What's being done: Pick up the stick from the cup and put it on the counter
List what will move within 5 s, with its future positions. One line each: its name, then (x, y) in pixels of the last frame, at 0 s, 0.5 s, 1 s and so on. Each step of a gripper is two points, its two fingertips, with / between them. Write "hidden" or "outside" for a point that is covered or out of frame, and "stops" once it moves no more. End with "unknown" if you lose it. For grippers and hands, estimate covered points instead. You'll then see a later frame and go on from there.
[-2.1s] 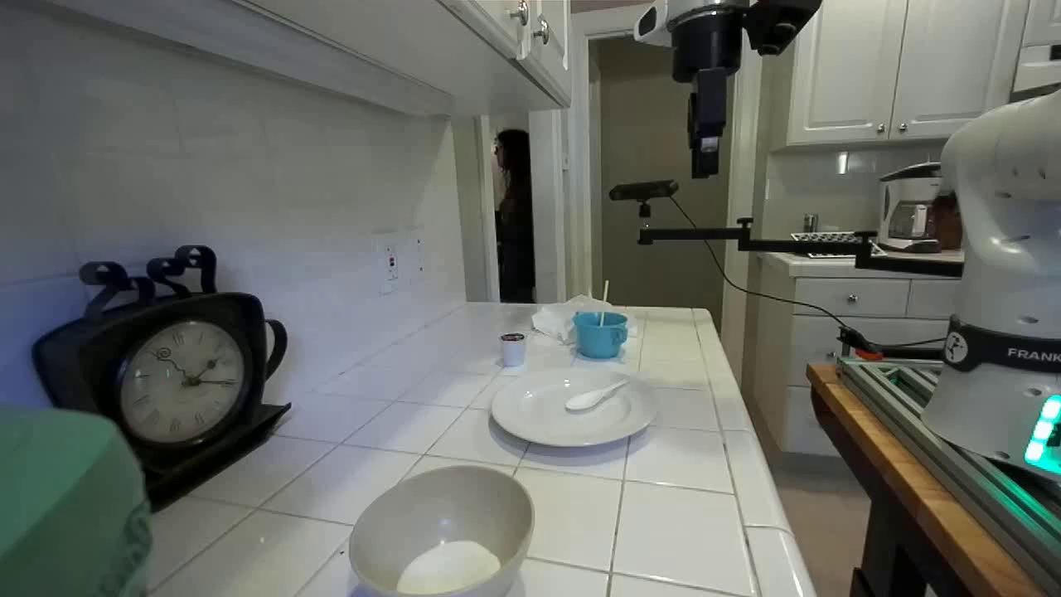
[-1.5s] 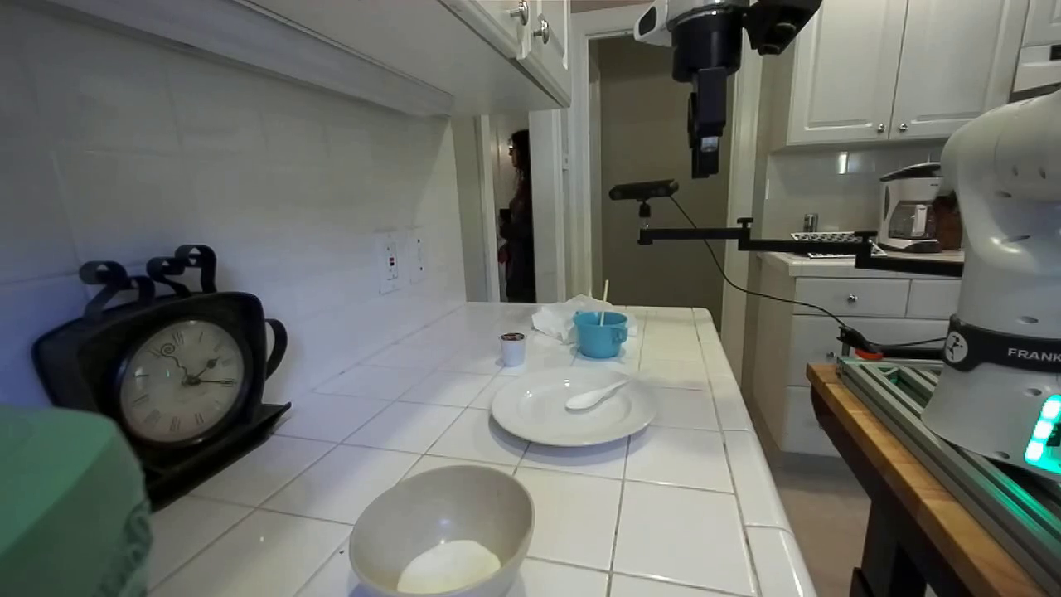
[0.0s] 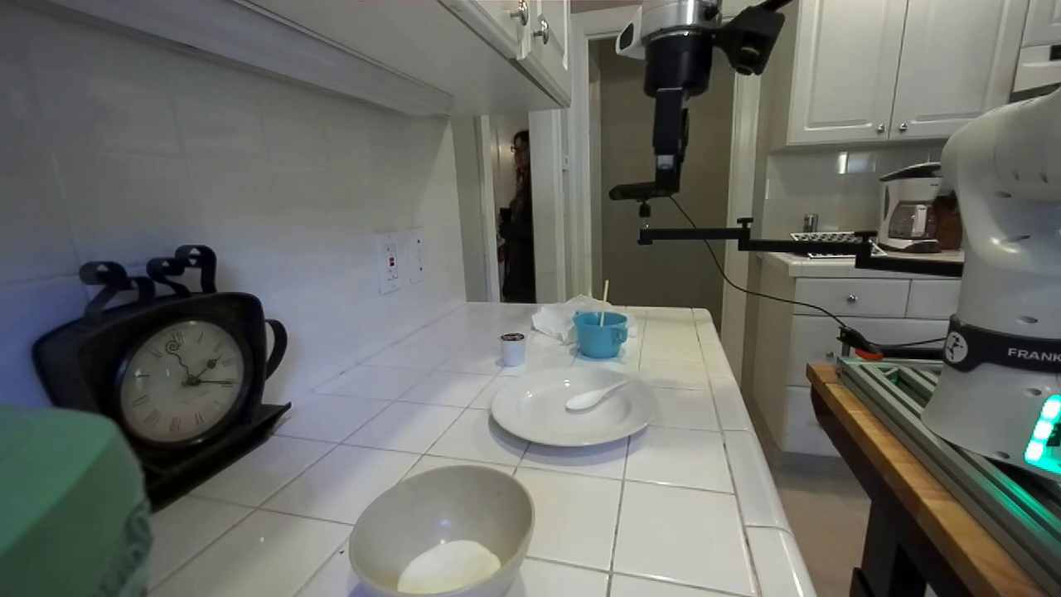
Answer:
gripper: (670, 192)/(665, 192) (621, 224)/(592, 228) (617, 218)/(577, 228) (633, 211)/(595, 226) (639, 211)/(602, 228) (639, 211)/(602, 228) (663, 229)/(624, 245) (664, 245)/(622, 256) (646, 256)/(604, 263) (644, 269)/(603, 277) (642, 279)/(611, 286)

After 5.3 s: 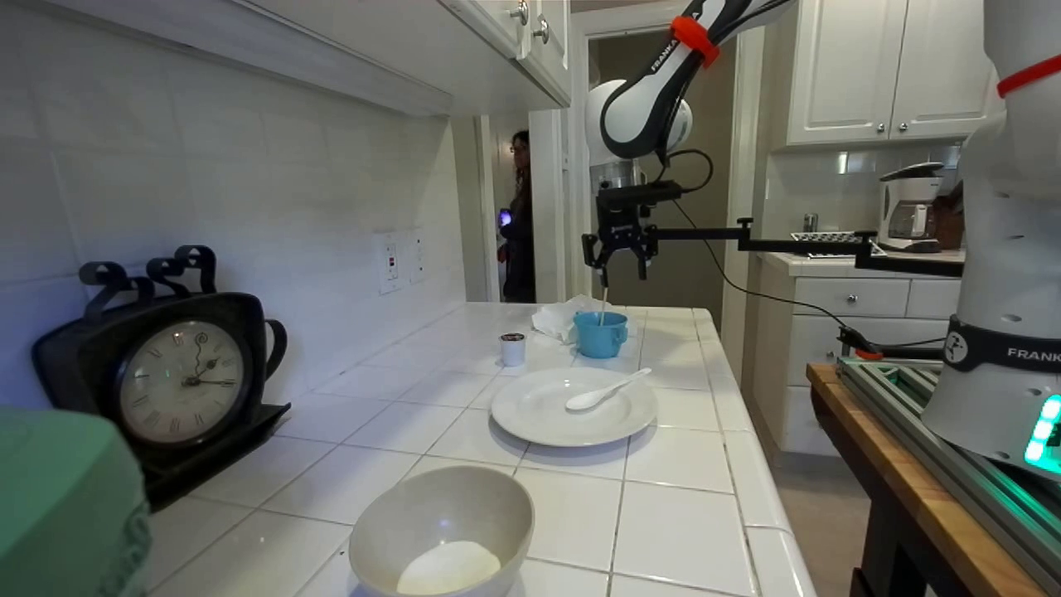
thin wooden stick: (602, 312) (602, 312) (602, 312) (606, 312) (623, 313) (622, 307) (623, 284) (612, 273) (587, 295) (582, 315) (583, 330)
blue cup: (600, 333) (600, 333) (600, 333) (603, 333) (637, 332) stops
gripper: (641, 279)/(607, 286) (633, 284)/(605, 289) (632, 287)/(602, 292) (621, 290)/(607, 292) (613, 291)/(612, 291) (607, 283)/(606, 283) (611, 261)/(610, 261) (604, 250)/(603, 250) (584, 271)/(583, 271) (578, 291)/(576, 291) (575, 306)/(574, 306)

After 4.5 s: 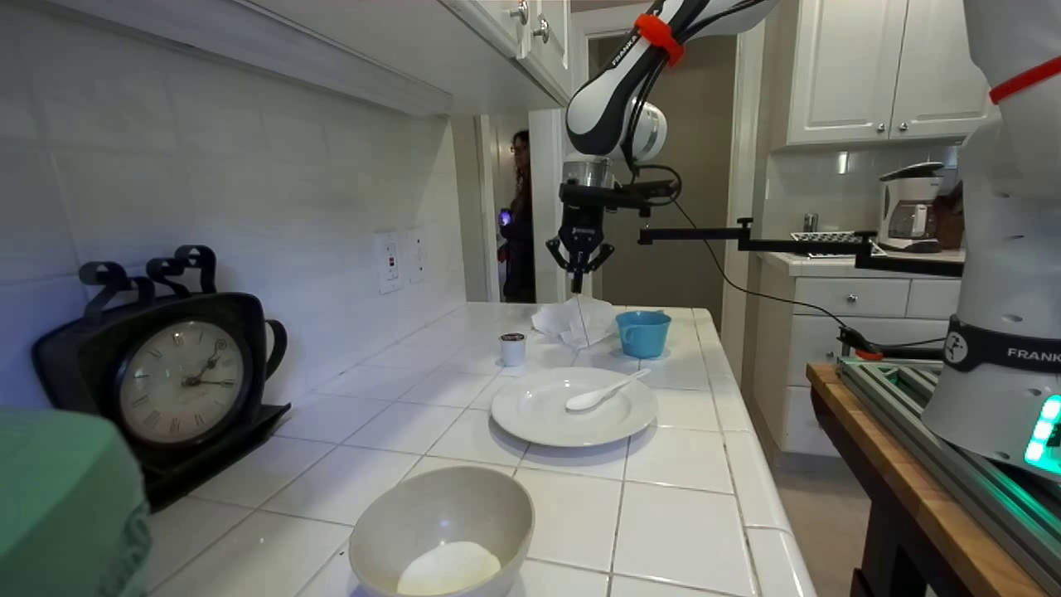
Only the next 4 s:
thin wooden stick: (582, 317) (583, 331) (587, 341) (587, 348) (594, 353) stops
gripper: (577, 292)/(576, 292) (575, 307)/(574, 307) (577, 319)/(576, 319) (572, 327)/(571, 327) (575, 323)/(559, 324) (597, 300)/(561, 302) (642, 270)/(607, 274) (668, 218)/(644, 220) (672, 214)/(650, 215)

